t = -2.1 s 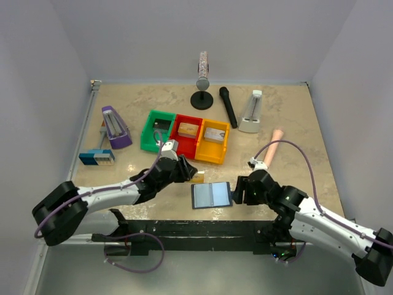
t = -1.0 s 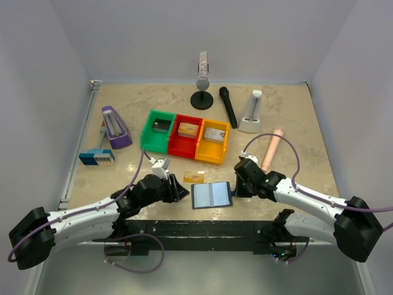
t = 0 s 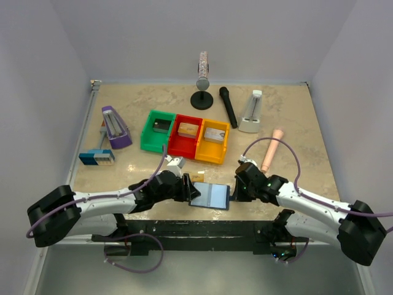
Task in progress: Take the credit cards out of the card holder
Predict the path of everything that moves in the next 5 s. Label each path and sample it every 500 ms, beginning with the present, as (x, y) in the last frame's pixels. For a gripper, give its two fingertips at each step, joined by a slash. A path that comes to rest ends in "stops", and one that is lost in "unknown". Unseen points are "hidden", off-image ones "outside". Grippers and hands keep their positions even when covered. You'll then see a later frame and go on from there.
robot's left gripper: (194, 192)/(200, 193) (192, 194)/(199, 194) (194, 195)/(201, 195) (192, 193)/(199, 193) (191, 194)/(198, 195) (192, 196)/(199, 196) (197, 197)/(203, 198) (200, 198)/(207, 199) (201, 197)/(207, 199) (206, 193)/(212, 194) (206, 191)/(212, 193)

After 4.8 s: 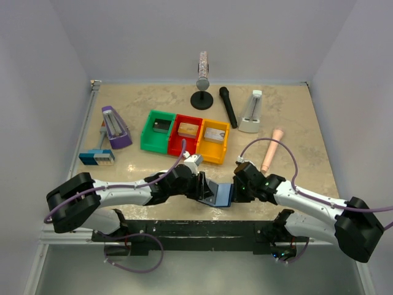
robot's left gripper: (207, 192)/(213, 194) (197, 195)/(203, 196) (191, 192)/(197, 193) (191, 191)/(196, 192) (192, 195)/(197, 195) (194, 199)/(197, 199) (186, 191)/(190, 192) (201, 189)/(203, 189) (202, 194)/(203, 195) (200, 196)/(201, 196) (199, 196)/(200, 197)
robot's right gripper: (231, 200)/(233, 200) (232, 195)/(239, 195) (218, 189)/(224, 188) (215, 196)/(220, 196) (217, 196)/(221, 196) (220, 196)/(226, 196) (216, 190)/(225, 189) (213, 190)/(220, 190) (211, 189)/(218, 190) stops

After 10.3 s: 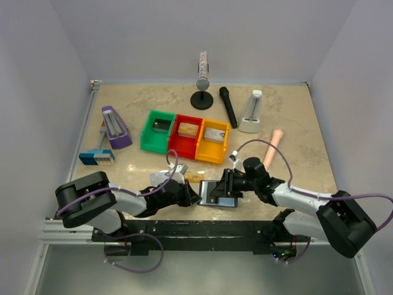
blue card holder: (219, 194) (219, 194) (218, 193) (218, 192) (217, 196) (209, 198) stops
black credit card: (212, 192) (214, 192) (215, 192) (217, 192) (220, 190) (219, 185) (215, 182) (208, 182) (203, 187) (201, 191) (205, 211)
robot's left gripper: (201, 198)/(201, 198) (201, 198)/(201, 198) (201, 197)/(201, 197) (200, 198)/(200, 198) (200, 198)/(200, 198) (189, 199)/(191, 199) (188, 185)/(194, 188) (195, 188)/(200, 194) (202, 190)/(203, 193) (202, 194)/(202, 194) (200, 216)/(200, 216)
robot's right gripper: (210, 194)/(214, 195) (212, 194)/(214, 195) (214, 195)/(215, 195) (217, 194)/(217, 194) (221, 192)/(221, 192) (221, 189)/(221, 189) (217, 184)/(217, 184) (209, 185)/(209, 185) (206, 190)/(206, 190) (207, 193)/(209, 187) (219, 200)/(222, 188)

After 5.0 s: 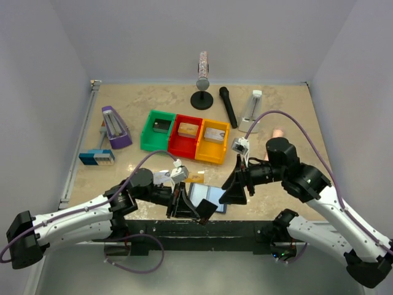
black credit card: (205, 211) (209, 214) (209, 214) (209, 214) (211, 198) (222, 181) (225, 173) (225, 172) (224, 174) (223, 176) (222, 178)
robot's left gripper: (200, 216)/(200, 216) (202, 219)/(202, 219) (202, 218)/(202, 218) (202, 218)/(202, 218) (179, 180)/(186, 190) (158, 179)/(167, 183) (155, 180)/(165, 182) (156, 181)/(166, 183) (156, 181)/(166, 183) (148, 183)/(161, 182) (139, 185)/(153, 180)
robot's right gripper: (219, 200)/(222, 188) (215, 208)/(217, 199) (212, 205)/(212, 202) (211, 205)/(211, 205) (217, 191)/(217, 191) (227, 175)/(227, 175) (231, 169)/(231, 169) (231, 168)/(231, 168) (229, 170)/(235, 173) (233, 171)/(241, 171) (240, 179)/(251, 176)

